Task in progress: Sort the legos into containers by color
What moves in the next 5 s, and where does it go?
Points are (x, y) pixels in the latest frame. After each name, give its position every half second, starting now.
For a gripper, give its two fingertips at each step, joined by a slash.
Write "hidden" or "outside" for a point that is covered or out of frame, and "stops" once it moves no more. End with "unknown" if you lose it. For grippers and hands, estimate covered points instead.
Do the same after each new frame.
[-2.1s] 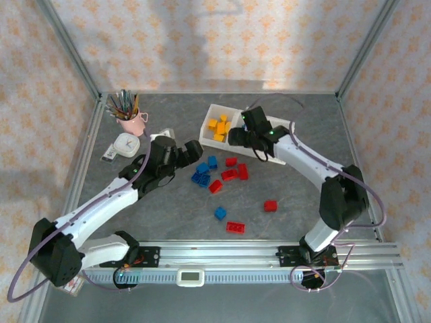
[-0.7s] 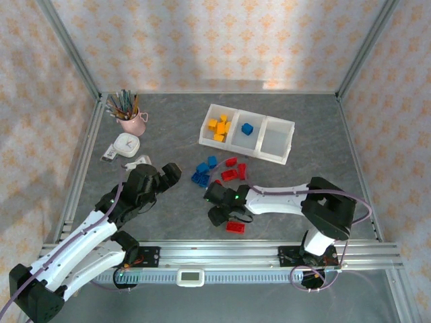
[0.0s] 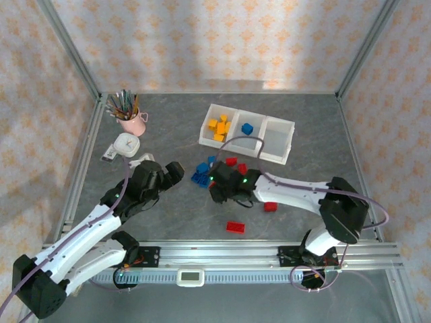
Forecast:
blue lego brick: (212, 162) (212, 162) (212, 162) (212, 162) (212, 162) (212, 162) (212, 162) (213, 163) (227, 146) (245, 131) (244, 133)
robot's left gripper: (160, 181)/(179, 168) (172, 165)/(191, 154) (179, 155)/(199, 145) (179, 152)/(199, 142) (168, 157)/(187, 146) (160, 166)/(178, 153) (159, 167)/(177, 154) (161, 168)/(179, 155) (170, 163)/(189, 152) (188, 156)/(208, 147) (189, 154)/(209, 145)
robot's right gripper: (216, 193)/(222, 190) (234, 143)/(242, 142) (245, 125)/(252, 126) (239, 122)/(252, 122) (223, 147)/(238, 144) (210, 156)/(226, 154) (206, 156)/(218, 154) (208, 157)/(215, 156) (225, 136)/(232, 136) (242, 122)/(250, 123) (237, 123)/(247, 124)

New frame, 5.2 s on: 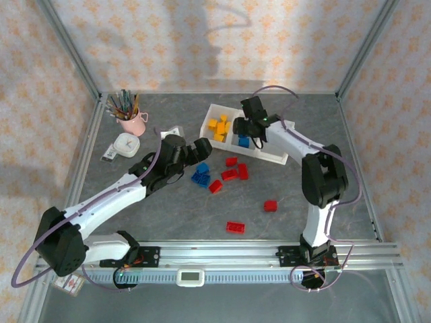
blue lego brick: (203, 168) (203, 168) (203, 168) (203, 169) (203, 170) (207, 166) (210, 161) (228, 145) (250, 128) hidden hidden
robot's left gripper: (187, 153)/(207, 144) (173, 162)/(192, 152) (161, 167)/(179, 155) (158, 169)/(177, 156) (158, 169)/(176, 156) (158, 169)/(176, 156) (161, 169)/(180, 157) (176, 161)/(196, 150) (187, 155)/(206, 146) (184, 152)/(203, 143) (165, 164)/(183, 153)
robot's right gripper: (238, 127)/(249, 128) (220, 147)/(234, 145) (202, 163)/(216, 159) (195, 166)/(210, 161) (194, 166)/(208, 161) (195, 167)/(207, 163) (200, 163)/(208, 161) (236, 127)/(245, 128) (242, 116)/(254, 117) (238, 121)/(253, 123) (206, 153)/(222, 149)

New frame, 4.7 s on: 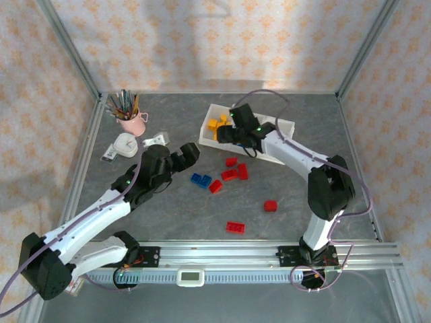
blue lego brick: hidden hidden (255, 129) hidden hidden hidden hidden (253, 136) (252, 139) stops
blue lego brick: (205, 181) (205, 181) (205, 181) hidden hidden hidden hidden (243, 135) (239, 139) stops
robot's left gripper: (176, 156)/(195, 147) (157, 169)/(176, 157) (153, 172)/(172, 159) (153, 172)/(171, 160) (153, 173)/(171, 160) (156, 171)/(175, 159) (173, 160)/(193, 150) (176, 155)/(196, 146) (165, 159)/(184, 148) (150, 171)/(168, 158) (143, 176)/(159, 162)
robot's right gripper: (222, 134)/(238, 134) (197, 165)/(212, 158) (197, 178)/(211, 169) (201, 184)/(211, 174) (202, 181)/(210, 175) (211, 157)/(220, 152) (241, 122)/(252, 122) (240, 120)/(256, 120) (221, 139)/(239, 137) (194, 174)/(211, 165) (187, 180)/(203, 170)

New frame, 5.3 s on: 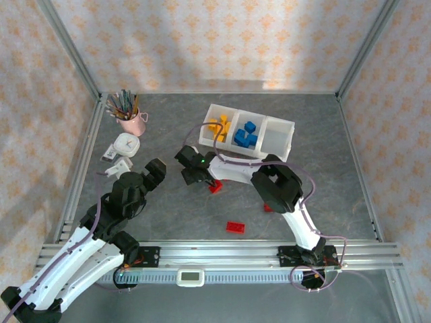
long red lego brick: hidden hidden (242, 172) (242, 172) (242, 172) (242, 172) (242, 172) hidden hidden (275, 138) (273, 138)
robot's left gripper: (142, 176)/(159, 162) (145, 177)/(163, 163) (162, 156)/(183, 145) (185, 144)/(206, 137) (192, 144)/(213, 141) (187, 164)/(207, 161) (185, 164)/(205, 160) (187, 162)/(207, 158) (195, 162)/(215, 157) (210, 160)/(229, 155) (211, 158)/(230, 153)
robot's right gripper: (190, 176)/(202, 170) (193, 174)/(199, 171) (219, 131)/(227, 130) (240, 117)/(252, 118) (242, 131)/(259, 131) (238, 169)/(256, 169) (240, 171)/(253, 171) (242, 170)/(250, 170) (261, 152)/(268, 154) (271, 128)/(280, 131) (270, 131)/(282, 135)

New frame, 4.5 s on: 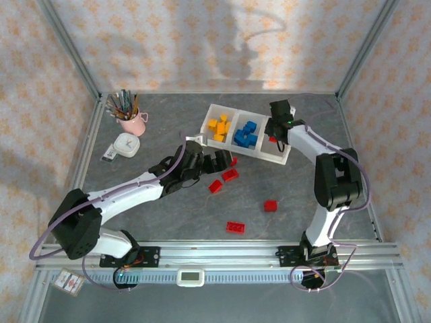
small red lego brick: (270, 206) (270, 206) (270, 206) (270, 206) (270, 206) hidden hidden hidden hidden (277, 152) hidden
robot's left gripper: (210, 160)/(229, 155) (211, 158)/(230, 153) (206, 161)/(225, 156) (204, 169)/(223, 165) (204, 169)/(223, 165) (204, 169)/(223, 165) (204, 169)/(223, 165) (207, 158)/(227, 155) (212, 153)/(232, 149) (209, 148)/(229, 143) (195, 153)/(214, 148)
robot's right gripper: (271, 128)/(280, 131) (270, 131)/(281, 134) (272, 157)/(287, 162) (273, 189)/(290, 198) (262, 197)/(279, 207) (255, 200)/(267, 205) (255, 197)/(264, 201) (273, 153)/(282, 158) (272, 129)/(281, 133) (270, 125)/(283, 130) (239, 150)/(256, 152)

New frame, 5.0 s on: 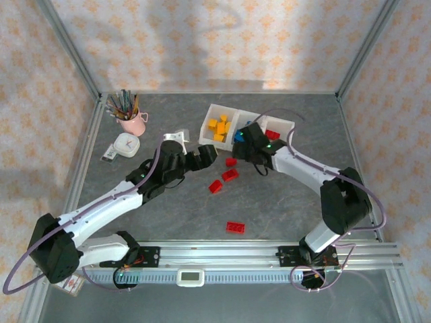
small red lego brick: (231, 161) hidden hidden hidden hidden hidden (270, 145) stops
robot's left gripper: (194, 154)/(214, 148) (187, 160)/(206, 154) (187, 161)/(206, 154) (187, 160)/(206, 154) (192, 158)/(212, 152) (203, 151)/(222, 145) (205, 148)/(224, 143) (198, 147)/(216, 142) (182, 159)/(201, 152) (175, 163)/(194, 155) (175, 163)/(194, 155)
robot's right gripper: (238, 151)/(255, 153) (226, 161)/(244, 161) (225, 159)/(238, 158) (227, 156)/(237, 156) (253, 133)/(263, 135) (275, 123)/(284, 127) (273, 120)/(285, 124) (253, 133)/(268, 136) (222, 169)/(240, 168) (223, 176)/(243, 175) (222, 169)/(241, 172)

